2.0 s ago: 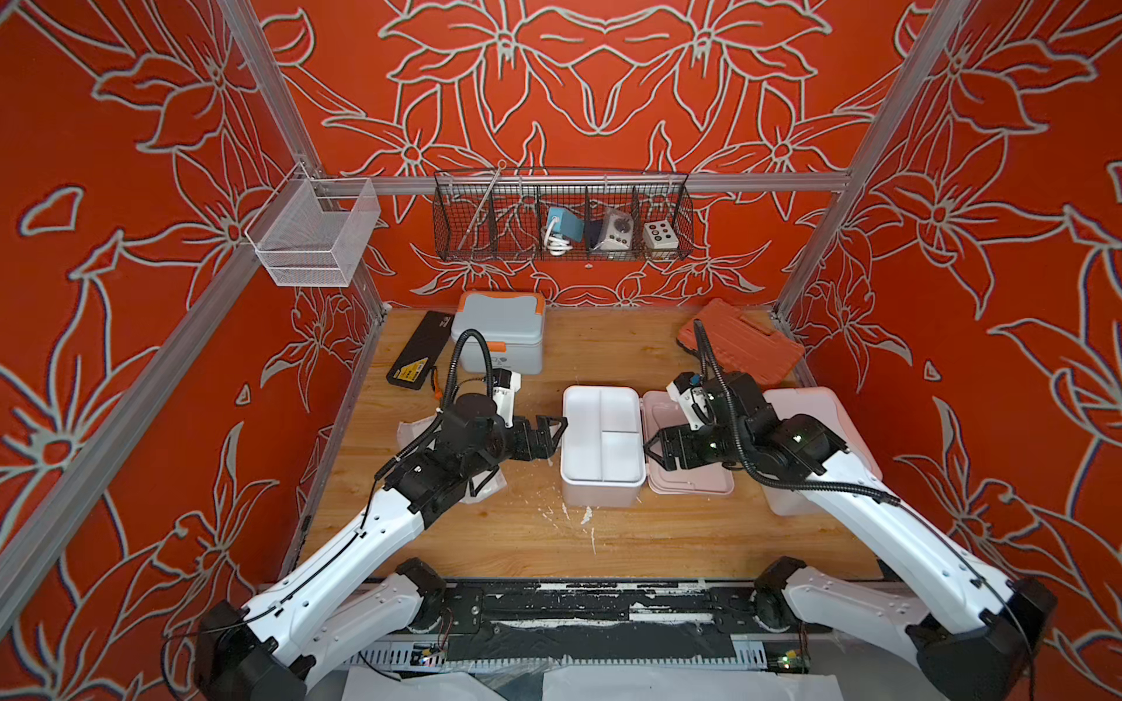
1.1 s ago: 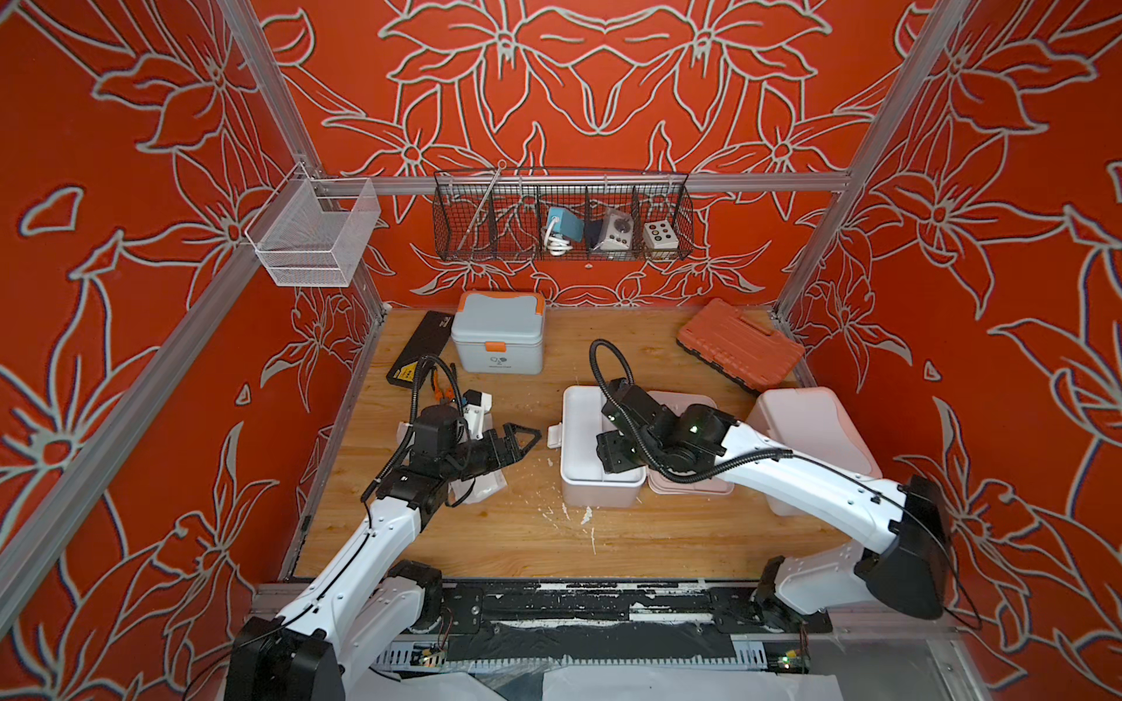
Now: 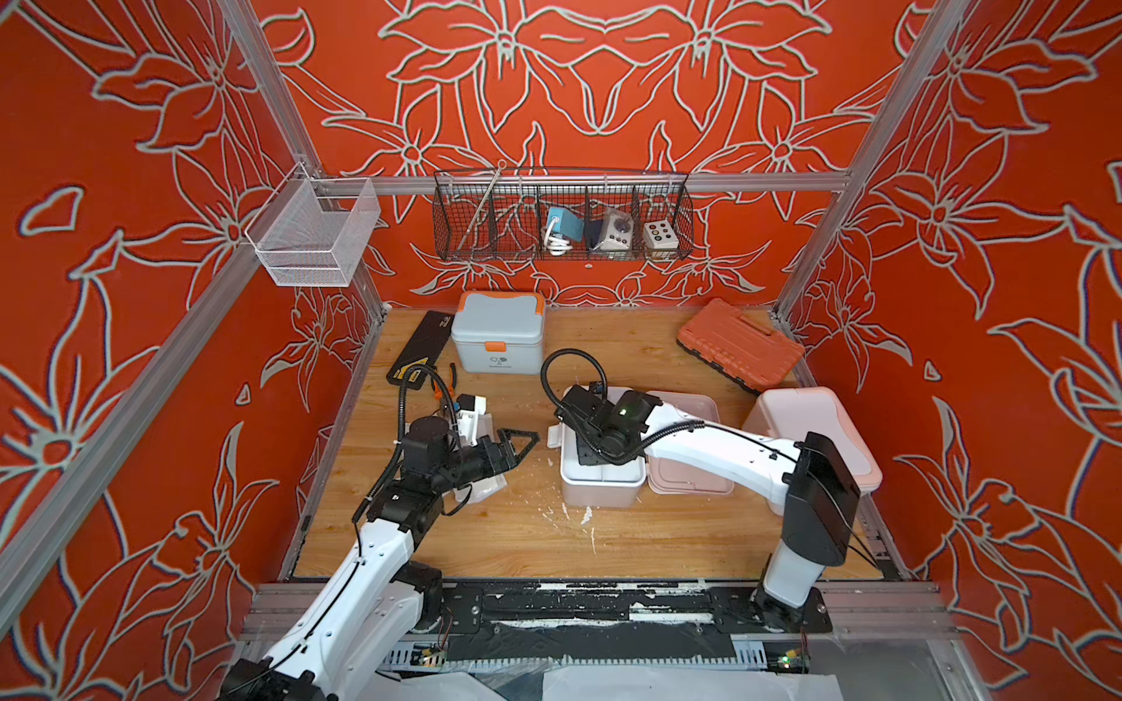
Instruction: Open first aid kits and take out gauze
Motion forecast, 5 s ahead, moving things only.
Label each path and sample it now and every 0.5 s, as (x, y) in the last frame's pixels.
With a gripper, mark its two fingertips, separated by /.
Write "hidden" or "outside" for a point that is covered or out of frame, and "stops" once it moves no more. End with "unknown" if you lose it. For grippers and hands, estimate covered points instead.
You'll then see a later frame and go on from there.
pink first aid box with hinged lid: (643, 447) (640, 446) (636, 446) (621, 448) stops
white divided tray: (603, 436) (599, 436) (599, 434) (598, 424) (589, 425) (582, 428) (585, 425) (599, 410) (646, 391) (656, 389) (643, 393)
robot's left gripper: (514, 447)/(537, 437) (514, 446)/(537, 433) (512, 443)/(536, 431) (511, 443)/(535, 431) (511, 450)/(535, 437) (510, 460)/(534, 447) (509, 460)/(534, 448) (507, 455)/(532, 444) (497, 422)/(525, 418) (508, 430)/(531, 420) (506, 428)/(528, 417)
robot's right gripper: (592, 450)/(606, 449) (596, 450)/(598, 450) (594, 450)/(596, 450) (596, 432)/(598, 432) (584, 443)/(585, 443) (584, 442)/(586, 442) (591, 439)/(593, 439) (594, 424)/(596, 423) (648, 402)/(650, 402) (658, 409)/(658, 409) (645, 408)/(646, 409)

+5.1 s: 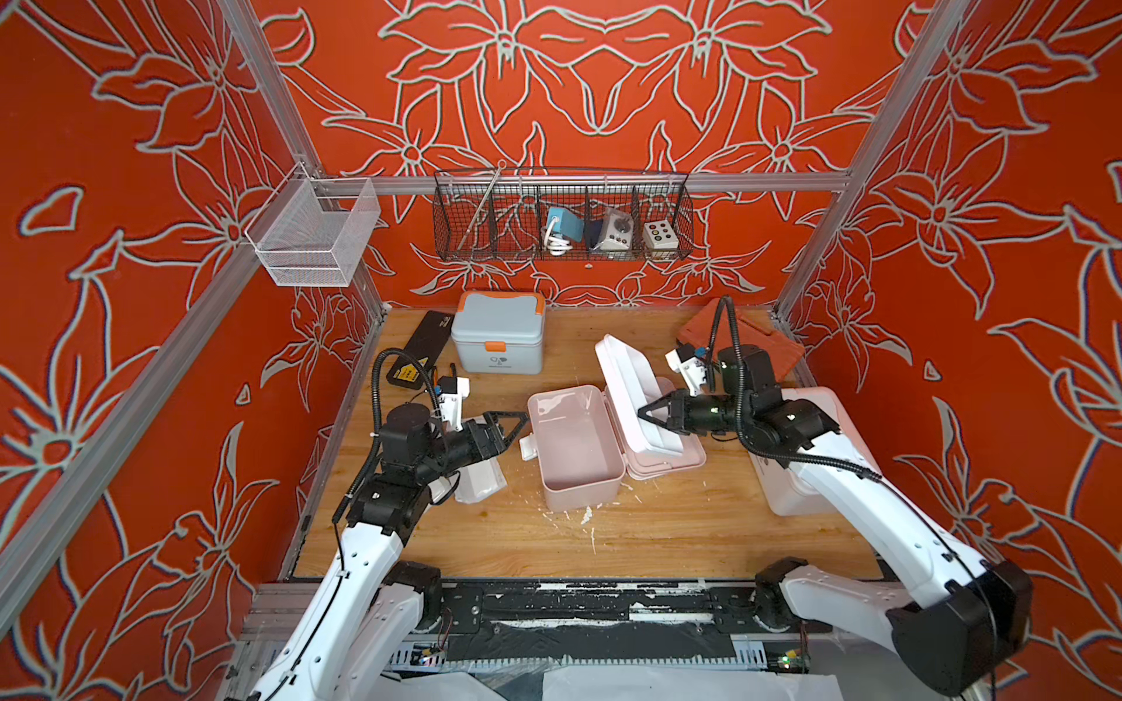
white divided tray: (640, 394) (602, 406) (580, 418) (576, 429) (575, 435) (576, 436) (577, 436) (592, 438) stops
robot's left gripper: (502, 427)/(525, 417) (479, 434)/(509, 424) (472, 439)/(503, 428) (472, 439)/(503, 428) (472, 440)/(503, 429) (472, 440)/(503, 429) (473, 440)/(504, 430) (479, 440)/(509, 430) (486, 441)/(514, 431) (492, 443)/(520, 433) (532, 437)/(563, 436)
robot's right gripper: (638, 414)/(639, 414) (598, 424)/(599, 425) (577, 428)/(579, 428) (573, 445)/(574, 445) (576, 447)/(578, 447) (576, 448)/(578, 448) (576, 450)/(578, 450) (591, 451)/(592, 451) (586, 452)/(607, 449) (574, 446)/(618, 438) (624, 412)/(673, 408)

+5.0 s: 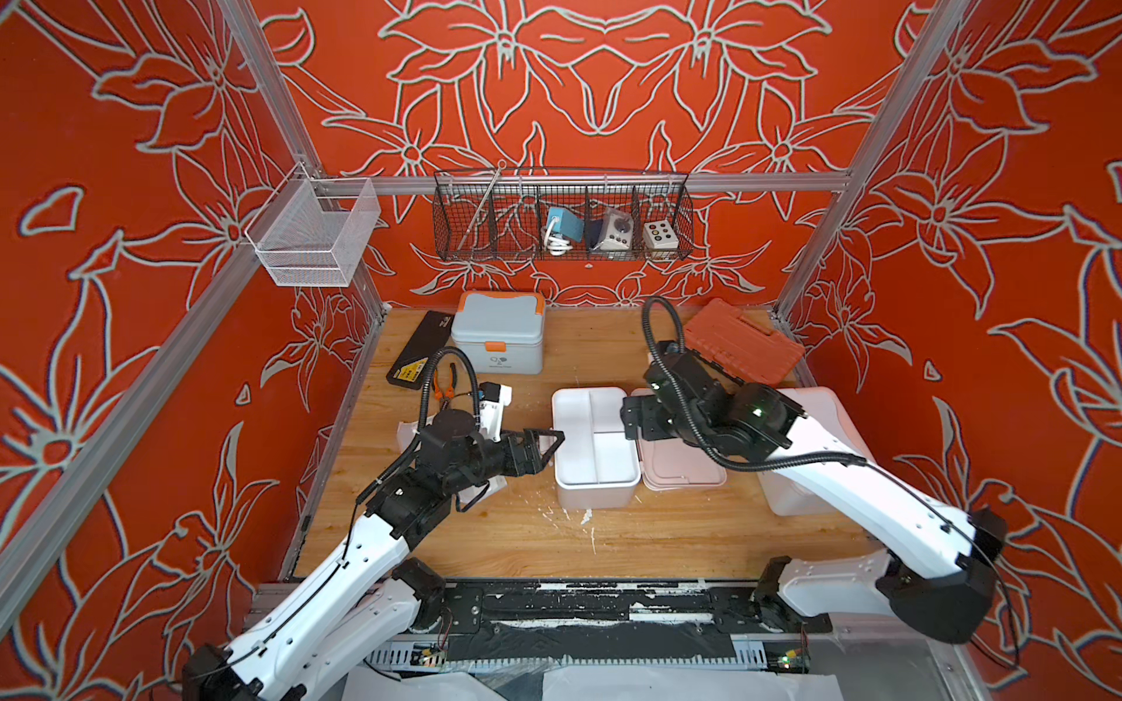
pink first aid box with hinged lid: (636, 447) (636, 447) (636, 447) (636, 447) (636, 444) (636, 437) (620, 433) (607, 437) (601, 445) stops
robot's left gripper: (532, 437)/(563, 436) (568, 448)/(606, 455) (552, 444)/(592, 452) (550, 480)/(584, 483) (555, 480)/(588, 483) (556, 478)/(589, 482) (562, 478)/(593, 483) (556, 475)/(588, 481) (514, 459)/(551, 458) (513, 445)/(540, 433) (528, 453)/(544, 437)
robot's right gripper: (624, 412)/(672, 408) (697, 421)/(741, 436) (690, 426)/(719, 446) (681, 431)/(706, 451) (681, 425)/(705, 445) (689, 402)/(709, 421) (671, 397)/(684, 409) (615, 419)/(630, 421) (595, 422)/(617, 420) (588, 435)/(620, 422) (577, 443)/(592, 434)

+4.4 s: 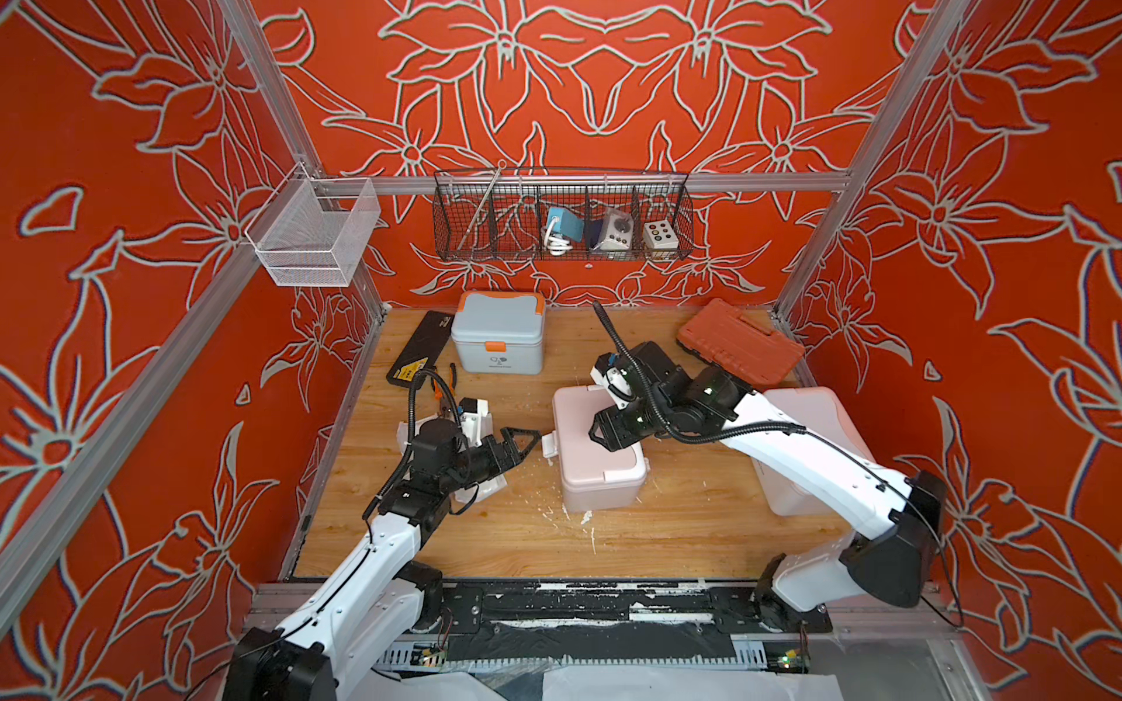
robot's left gripper: (513, 447)/(544, 439) (525, 452)/(542, 437) (533, 452)/(545, 435) (545, 456)/(556, 439) (557, 450)/(563, 432) (558, 446)/(561, 427) (549, 440)/(552, 423) (538, 430)/(547, 421) (546, 415)/(561, 412) (553, 425)/(571, 425) (546, 428)/(564, 428)
robot's right gripper: (589, 433)/(625, 423) (582, 439)/(597, 430) (573, 449)/(586, 443) (572, 449)/(584, 443) (571, 450)/(584, 443) (571, 451)/(583, 445) (571, 451)/(582, 445) (572, 450)/(582, 445) (582, 449)/(593, 444) (591, 445)/(602, 441) (591, 444)/(602, 440)

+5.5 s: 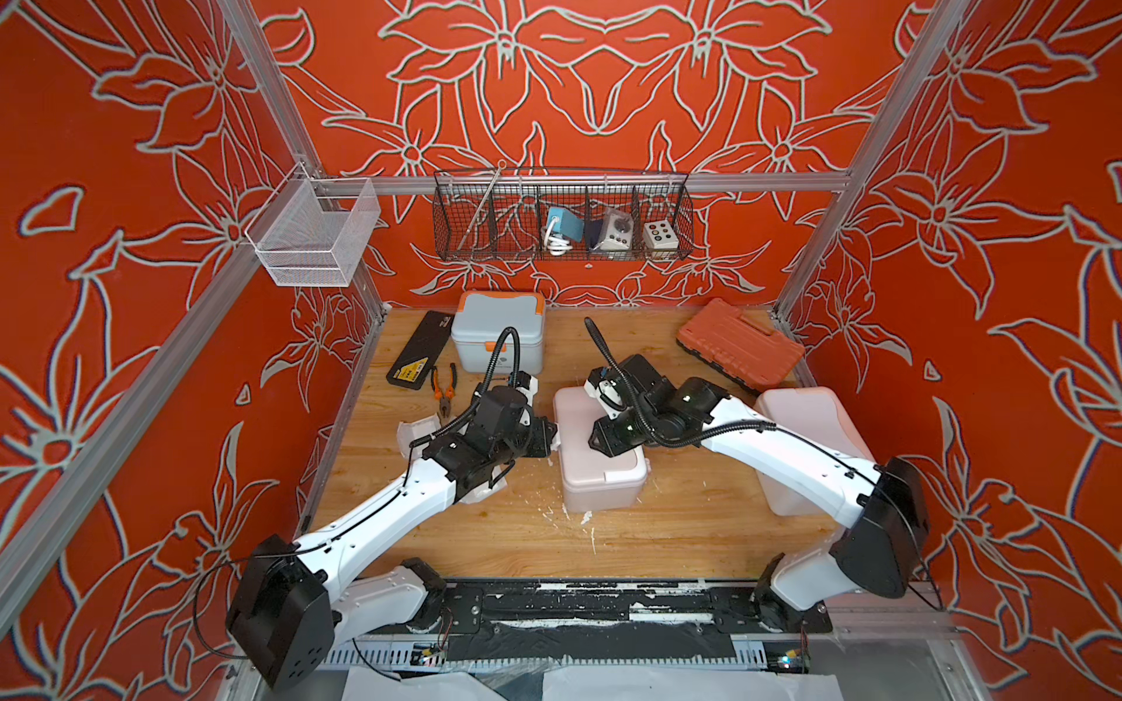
pink first aid box with hinged lid: (601, 447) (601, 447) (601, 447) (601, 447) (604, 447) (609, 448) (635, 447) (642, 447) (642, 447) (680, 437) (707, 429)
robot's left gripper: (549, 428)/(556, 428) (551, 431)/(556, 431) (549, 432)/(560, 432) (548, 438)/(573, 434) (558, 442)/(579, 437) (561, 442)/(581, 437) (594, 453)/(615, 449) (548, 426)/(576, 419) (492, 416)/(525, 406) stops
robot's right gripper: (591, 444)/(601, 440) (590, 444)/(601, 440) (590, 444)/(600, 440) (589, 444)/(600, 440) (588, 444)/(598, 440) (591, 444)/(607, 438) (626, 442)/(658, 431) (626, 456)/(656, 441) (555, 469)/(585, 448) (606, 451)/(642, 440) (627, 438)/(664, 434)

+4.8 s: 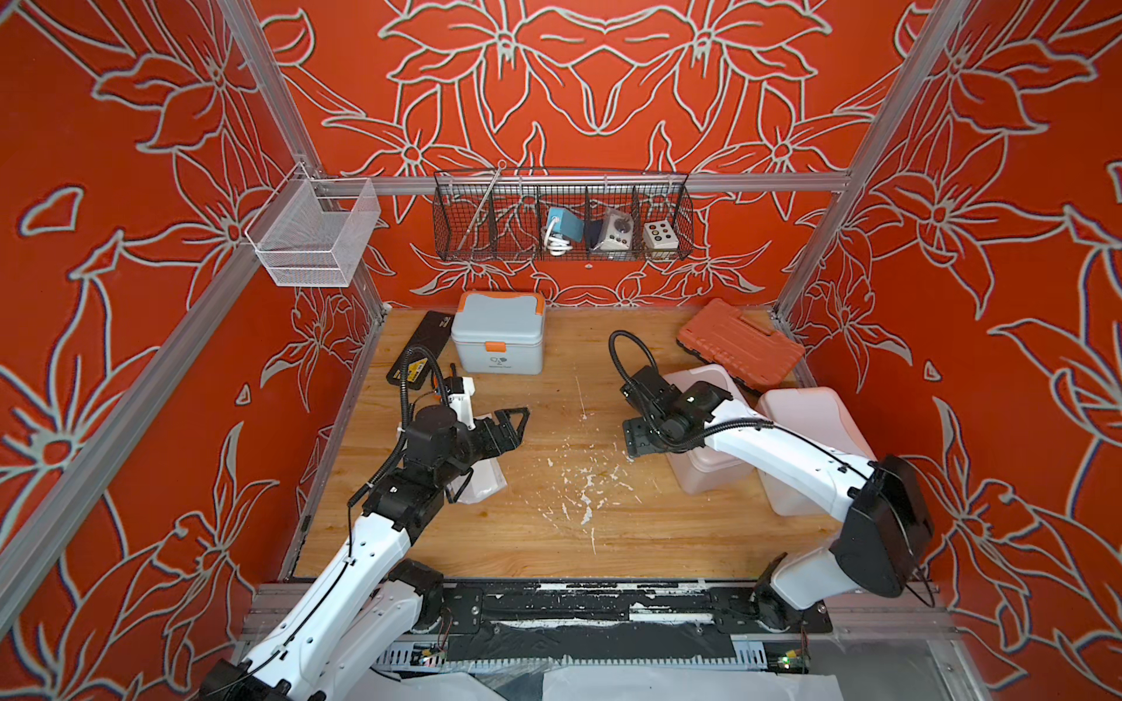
grey first aid box with orange latch: (500, 331) (500, 331) (500, 331) (500, 331) (500, 331) (550, 335) (563, 338) (563, 347) (563, 352) stops
robot's left gripper: (495, 421)/(527, 411) (497, 422)/(529, 412) (496, 415)/(530, 402) (457, 352)/(492, 333) (451, 317)/(483, 302) (506, 332)/(534, 327) (516, 341)/(543, 335) (512, 337)/(538, 330) (489, 346)/(517, 331) (496, 368)/(521, 348) (505, 369)/(528, 348)
robot's right gripper: (631, 443)/(668, 437) (626, 429)/(663, 425) (611, 407)/(653, 404) (614, 397)/(656, 395) (614, 396)/(656, 390) (623, 382)/(659, 378) (603, 317)/(625, 323) (570, 374)/(588, 375) (584, 351)/(610, 347) (583, 316)/(606, 316) (583, 364)/(602, 362)

